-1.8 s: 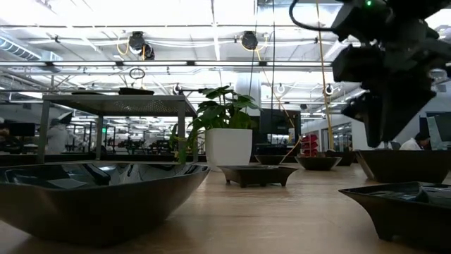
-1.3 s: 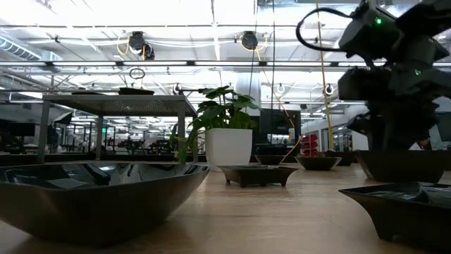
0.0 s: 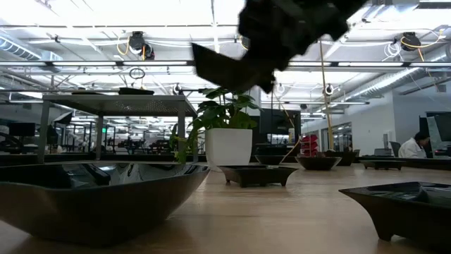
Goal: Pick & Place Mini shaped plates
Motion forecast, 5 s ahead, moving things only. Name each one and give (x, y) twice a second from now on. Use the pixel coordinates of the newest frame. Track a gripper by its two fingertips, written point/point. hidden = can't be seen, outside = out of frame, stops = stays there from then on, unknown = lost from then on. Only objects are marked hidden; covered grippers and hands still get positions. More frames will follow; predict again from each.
black square dish: (229, 69) (187, 87) (152, 98) (152, 98) (171, 135) (180, 151) (184, 164) stops
plant in white pot: (223, 129) (212, 129) (204, 129) stops
robot's left gripper: outside outside outside outside outside outside outside outside (163, 13)/outside (157, 96)/(132, 92) (162, 135)/(136, 132)
robot's right gripper: (228, 80)/(228, 80) (190, 111)/(190, 111) (182, 115)/(182, 115) (183, 119)/(183, 119) (202, 141)/(202, 141) (212, 152)/(212, 152) (207, 139)/(216, 149) (239, 55)/(243, 64) (293, 3)/(295, 12) (329, 13)/(332, 19) (338, 55)/(341, 60)

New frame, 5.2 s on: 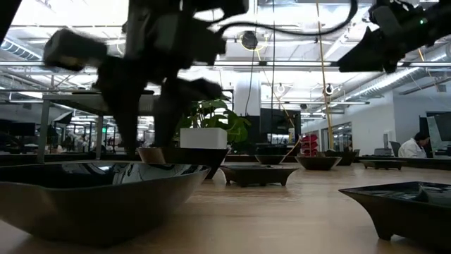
black square dish: (184, 164) (188, 159) (192, 153) (196, 52) (178, 18) (147, 55) (133, 87) (130, 90) (139, 90) stops
robot's left gripper: (153, 157)/(127, 156) (162, 172)/(140, 176) (154, 168)/(152, 168) (179, 55)/(179, 54) (184, 15)/(184, 15) (149, 60)/(149, 60) (131, 92)/(131, 92) (131, 95)/(131, 96) (141, 93)/(142, 94) (141, 70)/(142, 71) (124, 44)/(128, 34)
robot's right gripper: (338, 63)/(341, 68) (334, 72)/(337, 77) stops

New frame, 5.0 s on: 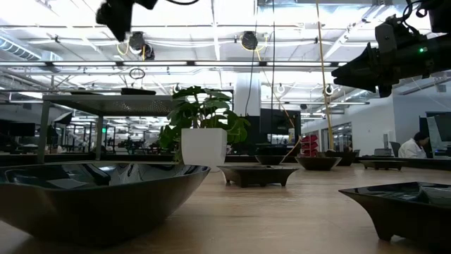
black square dish: hidden hidden hidden hidden hidden (4, 87) (82, 68) (161, 73) (150, 72) (142, 72) (137, 78)
robot's left gripper: (124, 44)/(128, 34) (63, 10)/outside outside outside outside outside (86, 79)/(87, 78) (149, 72)/(149, 72) (139, 68)/(140, 68) (129, 68)/(130, 68) (124, 73)/(125, 73)

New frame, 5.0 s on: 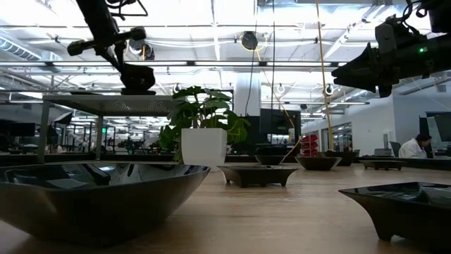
black square dish: (137, 78) (140, 79) (139, 91) stops
robot's left gripper: (124, 73)/(125, 73) (126, 74)/(128, 73) (127, 71)/(137, 68) (145, 62)/(153, 57) (173, 46)/(180, 39) (207, 35)/(215, 19) (209, 34)/(228, 7) (126, 89)/(168, 52) (64, 138)/(96, 119) (56, 178)/(89, 163) (61, 197)/(90, 184)

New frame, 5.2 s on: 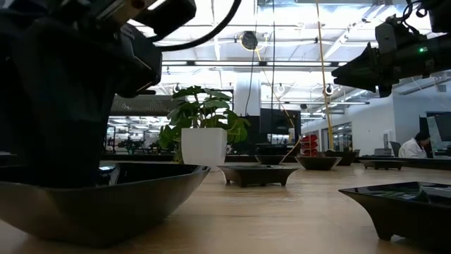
glossy black shallow dish: (92, 201) (112, 188) (180, 109) (205, 53) (182, 48) (147, 58) (115, 67) (104, 75) (95, 83) (92, 88) (91, 91)
robot's left gripper: (71, 197)/(90, 188) (94, 185)/(95, 185) (163, 104)/(164, 103) (195, 47)/(195, 47) (166, 39)/(166, 39) (116, 42)/(117, 42) (98, 66)/(98, 66) (85, 75)/(86, 75) (77, 76)/(78, 75) (77, 80)/(79, 79) (78, 82)/(84, 81)

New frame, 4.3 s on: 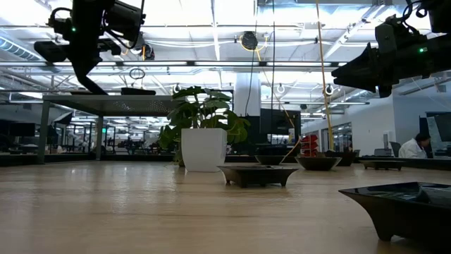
robot's left gripper: (76, 78)/(77, 77) (79, 83)/(82, 82) (81, 76)/(92, 73) (120, 69)/(132, 66) (135, 62)/(137, 52) (84, 54)/(71, 37) outside outside outside outside outside

